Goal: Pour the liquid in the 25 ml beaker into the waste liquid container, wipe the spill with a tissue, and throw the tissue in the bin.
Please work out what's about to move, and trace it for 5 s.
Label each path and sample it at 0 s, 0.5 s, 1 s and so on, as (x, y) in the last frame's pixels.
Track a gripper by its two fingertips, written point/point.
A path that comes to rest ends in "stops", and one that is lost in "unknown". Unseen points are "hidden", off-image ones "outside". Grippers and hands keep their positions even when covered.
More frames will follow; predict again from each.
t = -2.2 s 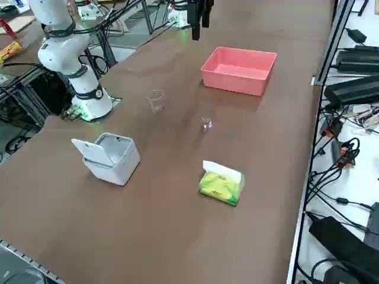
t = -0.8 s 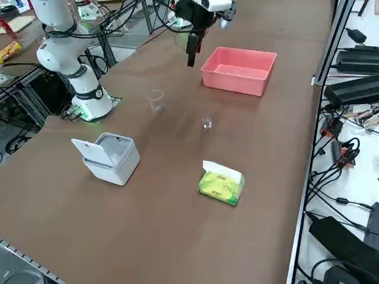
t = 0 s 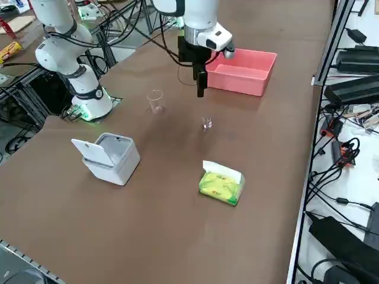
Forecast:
gripper: (200, 96)/(196, 79) (201, 104)/(191, 86) (199, 106)/(185, 91) (201, 112)/(184, 100) (202, 125)/(186, 115) (203, 129)/(186, 119) (205, 132)/(188, 123) (211, 130)/(193, 122) (211, 130)/(194, 122) (213, 128)/(195, 120) (214, 127)/(197, 119)

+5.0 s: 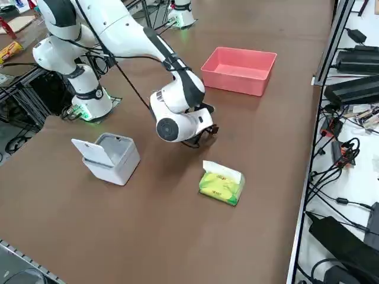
small clear glass beaker: hidden hidden hidden hidden hidden hidden hidden hidden (216, 121) (223, 108) (230, 94)
gripper: (214, 127)/(197, 119) (215, 126)/(198, 118) (216, 125)/(198, 118) (216, 125)/(200, 118) (214, 122)/(203, 117) (214, 121)/(205, 117) (214, 121)/(205, 118) (215, 121)/(207, 118) (221, 115)/(212, 112) (230, 103)/(221, 102) (237, 92)/(227, 92)

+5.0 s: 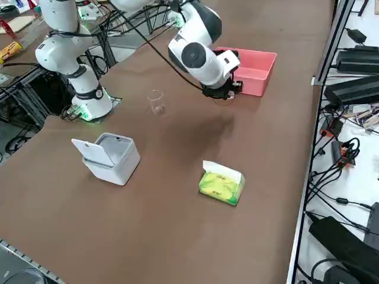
small clear glass beaker: (230, 94) (236, 81) (238, 71) (239, 62) (240, 55) (239, 56) (237, 57) (236, 57) (236, 56) (237, 54) (238, 52)
gripper: (237, 92)/(227, 92) (242, 81)/(232, 80) (245, 69)/(235, 68) (248, 60)/(238, 59) (248, 58)/(238, 57) (245, 64)/(236, 63) (242, 66)/(232, 64) (242, 63)/(233, 61) (237, 68)/(228, 66) (244, 57)/(235, 56) (245, 56)/(236, 55)

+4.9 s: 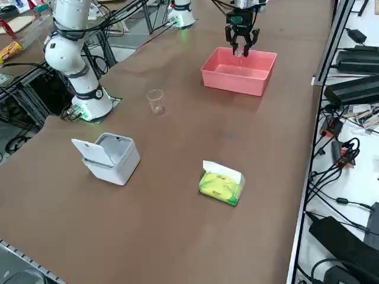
small clear glass beaker: (239, 52) (237, 51) (236, 49) (235, 48) (234, 47) (232, 46) (228, 46) (226, 47) stops
gripper: (245, 56)/(236, 55) (244, 55)/(235, 54) (242, 54)/(233, 53) (242, 51)/(233, 51) (242, 50)/(232, 50) (237, 50)/(228, 50) (234, 50)/(224, 50) (233, 52)/(224, 52) stops

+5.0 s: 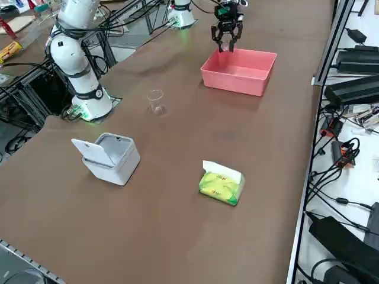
small clear glass beaker: (225, 47) (227, 51) (229, 55) (232, 59) (231, 69) (230, 76) hidden hidden hidden hidden hidden
gripper: (231, 52)/(222, 52) (234, 50)/(224, 51) (235, 56)/(226, 55) (237, 64)/(227, 59) (237, 73)/(226, 68) (238, 80)/(227, 76) (241, 79)/(230, 77) (238, 92)/(227, 91) (231, 105)/(220, 104) (225, 112)/(216, 111) (224, 119)/(214, 118)

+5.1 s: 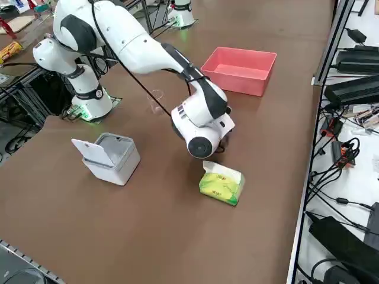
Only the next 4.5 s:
gripper: (223, 120)/(213, 119) (222, 123)/(212, 122) (225, 125)/(209, 122) (226, 126)/(207, 122) (225, 131)/(205, 127) (217, 141)/(195, 137) (212, 142)/(191, 133) (222, 143)/(203, 128) (222, 145)/(213, 125) (222, 160)/(222, 139)

